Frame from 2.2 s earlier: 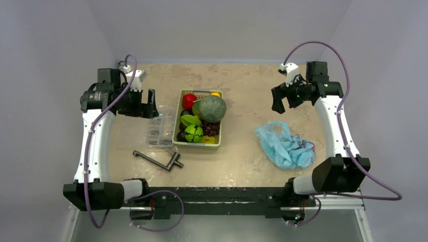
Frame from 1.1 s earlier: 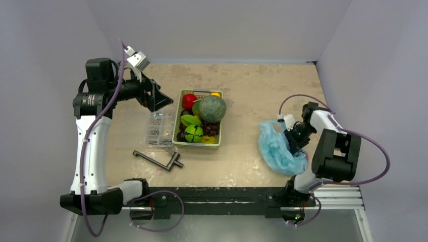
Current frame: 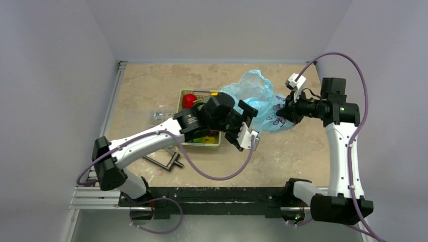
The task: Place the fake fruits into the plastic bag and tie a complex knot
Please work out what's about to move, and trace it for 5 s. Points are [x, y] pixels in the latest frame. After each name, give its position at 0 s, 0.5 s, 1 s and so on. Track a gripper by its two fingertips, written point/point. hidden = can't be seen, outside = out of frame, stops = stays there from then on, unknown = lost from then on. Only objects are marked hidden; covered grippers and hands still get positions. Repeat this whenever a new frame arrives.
light blue printed plastic bag: [259, 102] [252, 120] [252, 132] [255, 139] [255, 140] [257, 135] [258, 127] [253, 139] [252, 153] [251, 167] [250, 177]
robot's left gripper: [256, 110]/[247, 133] [245, 137]/[245, 138] [241, 152]/[241, 153] [244, 158]/[244, 158] [244, 160]/[243, 161] [239, 165]/[238, 166] [245, 153]/[233, 173] [248, 101]/[254, 127] [236, 138]/[236, 139] [233, 170]/[233, 171] [237, 169]/[237, 169]
robot's right gripper: [277, 113]/[278, 112] [278, 117]/[279, 116] [271, 127]/[281, 116] [259, 122]/[271, 109] [252, 135]/[261, 120] [271, 100]/[272, 100] [275, 98]/[276, 97] [267, 108]/[268, 107] [263, 126]/[273, 109] [260, 131]/[271, 123] [250, 136]/[259, 124]

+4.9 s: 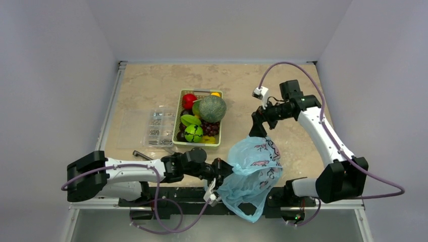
light blue printed plastic bag: [250, 177] [250, 177] [260, 147] [267, 139] [263, 126] [266, 117] [267, 103] [260, 107] [265, 104] [271, 109] [276, 114]
robot's left gripper: [236, 169]/[236, 170] [237, 169]/[237, 169] [224, 171]/[224, 172] [248, 132]/[243, 157] [250, 147]/[243, 167] [257, 140]/[258, 140] [259, 114]/[260, 114] [262, 117]/[262, 117] [259, 116]/[260, 116] [239, 89]/[251, 96] [240, 72]/[247, 93]
robot's right gripper: [250, 134]/[258, 121] [251, 141]/[255, 136] [284, 105]/[284, 104] [291, 113]/[291, 113] [292, 119]/[293, 119] [287, 103]/[302, 110] [316, 92]/[335, 96] [278, 115]/[292, 116] [290, 110]/[291, 110] [317, 100]/[317, 100] [305, 97]/[322, 98]

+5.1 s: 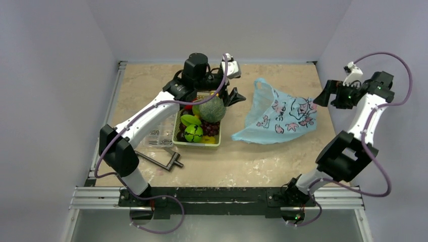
light blue printed plastic bag: [278, 116] [278, 121] [273, 104] [272, 107] [267, 119] [260, 125] [260, 123] [260, 127] [259, 130] [260, 127] [265, 116]
robot's left gripper: [240, 76]/[246, 98] [239, 92]/[242, 114] [235, 52]/[242, 76] [246, 70]/[246, 93] [274, 88]/[270, 110] [260, 111]/[259, 112] [258, 107]/[257, 108] [261, 110]/[260, 111] [261, 110]/[260, 111] [246, 148]/[246, 149] [254, 107]/[254, 108]
robot's right gripper: [313, 101]/[330, 103] [302, 125]/[303, 125] [308, 84]/[308, 83] [290, 104]/[290, 103] [285, 111]/[285, 109] [284, 108]/[293, 86] [277, 82]/[294, 67] [270, 91]/[287, 79] [279, 97]/[281, 95] [296, 90]/[297, 90] [319, 86]/[320, 86]

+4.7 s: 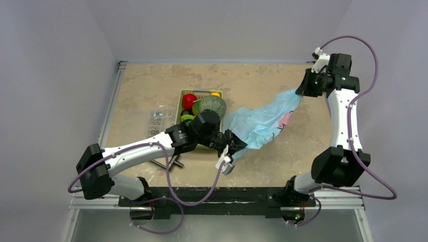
light blue printed plastic bag: [261, 124] [269, 110] [268, 111] [265, 105] [263, 102] [264, 107] [266, 118] [267, 130] [265, 138] [264, 142] [266, 136]
robot's left gripper: [247, 145]/[247, 146] [259, 87]/[259, 87] [251, 87]/[251, 88] [241, 68]/[256, 73] [205, 45]/[222, 54] [199, 67]/[216, 76] [199, 83]/[210, 104] [232, 127]/[231, 151] [237, 161]/[237, 162] [239, 156]/[239, 157] [240, 156]/[239, 157]
robot's right gripper: [298, 92]/[299, 92] [319, 90]/[325, 91] [305, 83]/[327, 81] [280, 123]/[292, 102] [266, 131]/[262, 112] [252, 103]/[252, 102] [255, 90]/[256, 90] [256, 101]/[257, 100] [254, 107]/[265, 100] [240, 117]/[248, 103] [241, 128]/[246, 118]

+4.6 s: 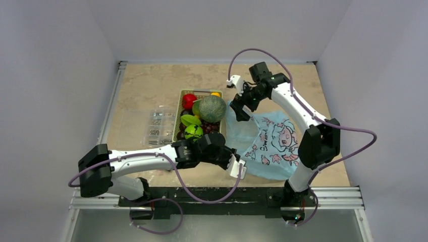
light blue printed plastic bag: [264, 142] [266, 135] [268, 128] [264, 126] [261, 128] [261, 130] [261, 131] [260, 131] [256, 130] [250, 129] [244, 127]
robot's left gripper: [239, 156]/[239, 157] [240, 157]/[240, 158] [243, 156]/[241, 164] [210, 101]/[221, 126] [181, 110]/[190, 122] [187, 94]/[185, 110] [198, 116]/[189, 136] [197, 123]/[187, 141] [195, 124]/[188, 139] [227, 114]/[223, 134] [239, 107]/[239, 125]
robot's right gripper: [238, 119]/[246, 104] [244, 124]/[245, 121] [257, 87]/[257, 87] [256, 91]/[257, 90] [257, 91]/[257, 91] [256, 95]/[257, 95] [256, 97]/[257, 96] [255, 97]/[256, 96] [255, 95]/[256, 94] [253, 91]/[254, 91] [251, 93]/[251, 93]

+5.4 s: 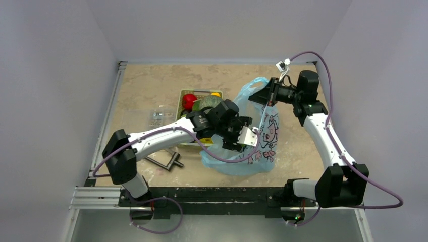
light blue printed plastic bag: [246, 132] [245, 134] [244, 136] [242, 139] stops
green starfruit: hidden hidden hidden hidden hidden [191, 121] [191, 121] [191, 121] [206, 109] hidden hidden
robot's left gripper: [246, 128]/[241, 146] [239, 121]/[236, 145] [226, 145]/[215, 166] [229, 128]/[227, 152] [210, 93]/[222, 114] [181, 94]/[185, 116] [192, 109]/[188, 128] [189, 120]/[187, 127] [186, 104]/[185, 113] [233, 112]/[231, 121] [245, 123]/[237, 144]
robot's right gripper: [249, 97]/[249, 97] [251, 98]/[252, 98] [258, 92]/[259, 92] [259, 109]/[259, 109] [258, 112]/[258, 111] [260, 109]/[261, 108] [261, 111]/[261, 111] [261, 113]/[262, 112] [261, 112]/[262, 111] [260, 110]/[260, 110] [260, 108]/[260, 107]

